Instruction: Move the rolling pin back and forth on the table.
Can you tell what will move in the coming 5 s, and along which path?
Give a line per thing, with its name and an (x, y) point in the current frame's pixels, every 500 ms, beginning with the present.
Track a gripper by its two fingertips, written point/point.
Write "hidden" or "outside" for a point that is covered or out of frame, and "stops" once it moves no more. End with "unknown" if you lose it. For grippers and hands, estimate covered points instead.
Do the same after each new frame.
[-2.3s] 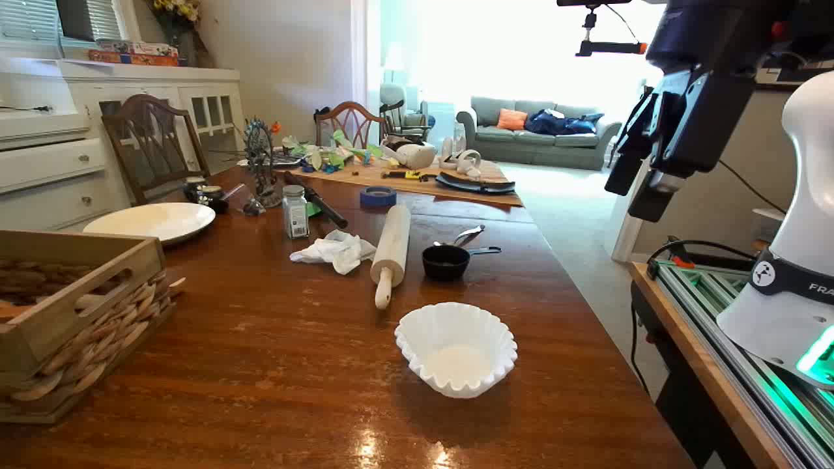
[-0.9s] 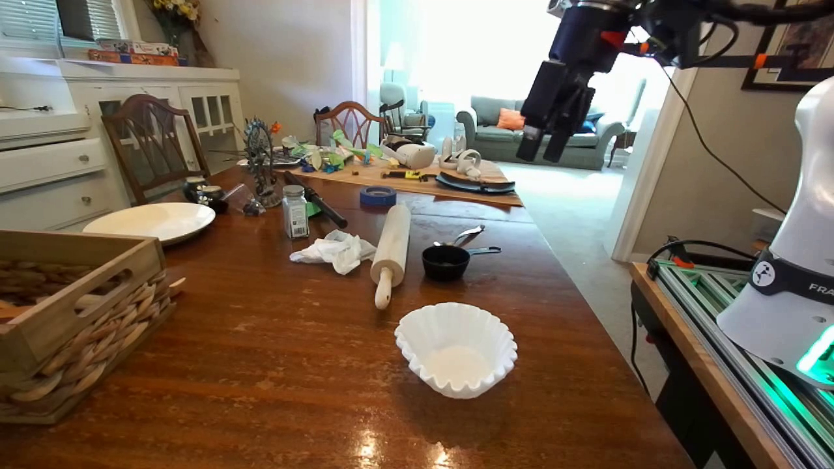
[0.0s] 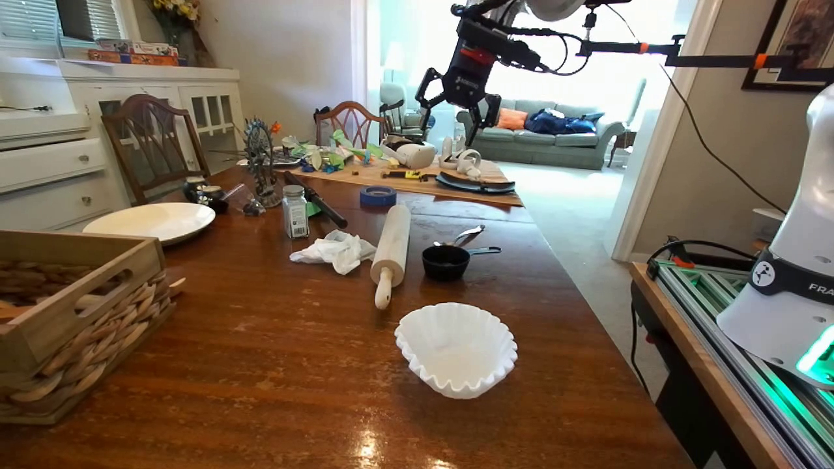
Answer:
wooden rolling pin: (392, 248) (392, 248) (392, 248) (392, 248) (392, 248) (392, 248) (392, 248) (393, 248) (410, 250) (432, 250) (453, 251)
small black saucepan: (448, 262) (448, 262) (448, 262) (448, 262) (448, 262) (448, 262) (448, 262) (448, 262) (454, 262) (475, 263) (498, 263)
metal spoon: (457, 238) (457, 238) (457, 238) (457, 238) (457, 238) (457, 238) (457, 238) (457, 238) (457, 238) (465, 238) (476, 240)
gripper: (466, 147)/(424, 133) (456, 154)/(415, 141) (441, 166)/(403, 154) (426, 176)/(391, 166) (419, 194)/(386, 188) (414, 210)/(392, 207) (408, 213)/(394, 212) (404, 213)/(395, 212) (414, 214)/(404, 213) (429, 215)/(419, 214) (445, 215)/(436, 215)

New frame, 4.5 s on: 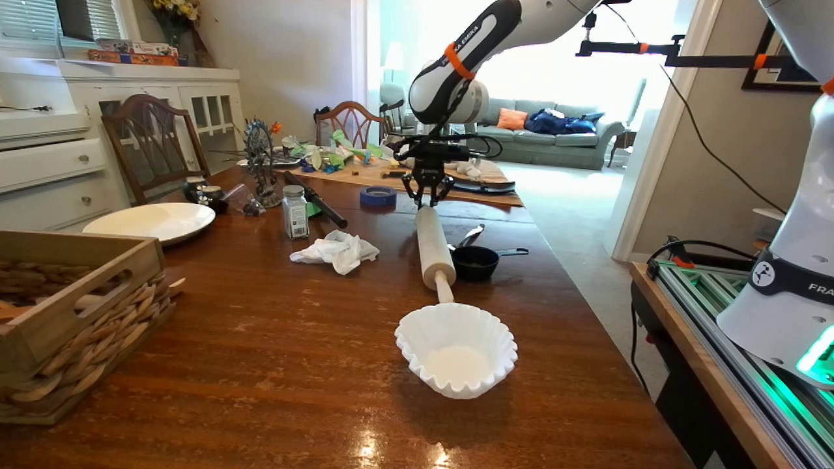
wooden rolling pin: (434, 250) (455, 251) (478, 250) (497, 253) (499, 254) (457, 249) (415, 244) (376, 240) (392, 245) (379, 244) (364, 242)
small black saucepan: (477, 263) (499, 263) (521, 264) (539, 264) stops
metal spoon: (465, 238) (476, 240) (487, 241) (498, 242) stops
gripper: (430, 215)/(421, 214) (447, 215)/(437, 215) (465, 217)/(456, 217) (477, 219)/(468, 219) (478, 219)/(469, 219) (460, 218)/(451, 217) (434, 213)/(425, 211) (414, 203)/(405, 201) (412, 209)/(403, 209) (403, 211)/(394, 209) (394, 209)/(385, 207)

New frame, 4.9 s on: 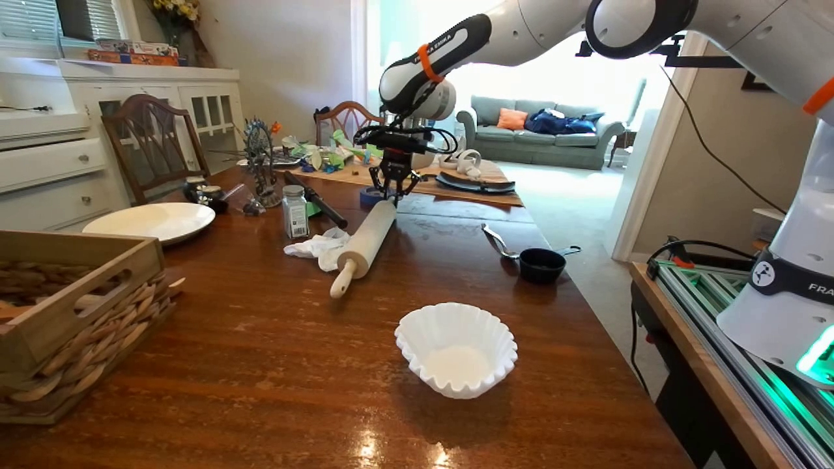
wooden rolling pin: (366, 242) (350, 241) (362, 241) (399, 243) (440, 246) (456, 248) (456, 250) (420, 245) (384, 241) (372, 239) (393, 240)
gripper: (396, 209)/(387, 208) (387, 210)/(378, 208) (389, 210)/(380, 208) (413, 212)/(404, 210) (442, 214)/(433, 213) (462, 216)/(453, 215) (456, 216)/(447, 215) (429, 215)/(420, 213) (408, 209)/(399, 207) stops

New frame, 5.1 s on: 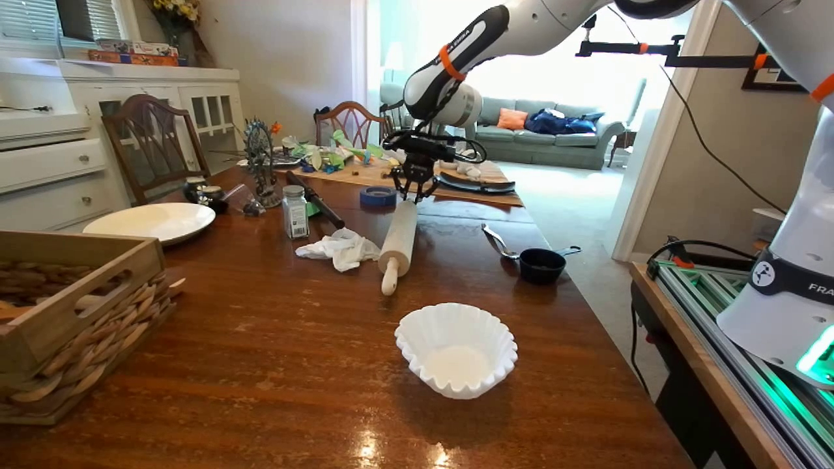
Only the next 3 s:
wooden rolling pin: (400, 240) (431, 242) (451, 244) (457, 247) (462, 248) stops
gripper: (413, 210)/(405, 208) (440, 213)/(431, 211) (455, 215)/(446, 214) (459, 215)/(450, 213) (460, 215)/(451, 213) (467, 209)/(440, 204) (465, 167)/(431, 159)

